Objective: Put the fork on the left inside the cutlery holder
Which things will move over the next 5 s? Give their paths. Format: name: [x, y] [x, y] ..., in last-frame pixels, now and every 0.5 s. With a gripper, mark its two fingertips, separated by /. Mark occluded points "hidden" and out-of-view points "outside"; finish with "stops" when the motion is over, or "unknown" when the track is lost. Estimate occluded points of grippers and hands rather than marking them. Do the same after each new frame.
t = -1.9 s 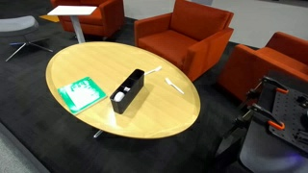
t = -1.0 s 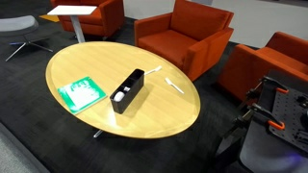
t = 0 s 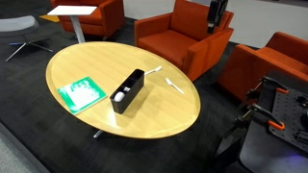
gripper: [215, 26]/[209, 33] [202, 35]/[196, 42] [200, 41]/[193, 46] [191, 55]/[183, 60] [185, 66]/[178, 71] [180, 71]/[172, 76] [178, 77]/[169, 82] [178, 80]/[170, 85] [178, 82]/[170, 86] [175, 84]/[172, 86] [174, 84]/[173, 84]

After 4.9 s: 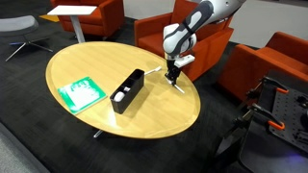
white plastic fork: [175, 85] [171, 71] [167, 57] [153, 44] [144, 46] [141, 48] [132, 52] [126, 62] [123, 70] [125, 76] [128, 80]
gripper: [174, 84]/[174, 84] [170, 73]/[169, 74] [167, 55]/[166, 56] [155, 41]/[154, 42] [141, 45]/[141, 46] [141, 46]/[140, 47] [132, 49]/[131, 50] [125, 59]/[125, 60] [122, 68]/[122, 69] [123, 73]/[122, 74] [125, 69]/[121, 77]

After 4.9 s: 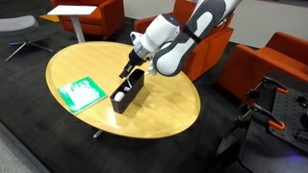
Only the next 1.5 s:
gripper: [125, 70]/[121, 76] [124, 59]/[118, 70] [124, 42]/[117, 52] [133, 31]/[127, 42]

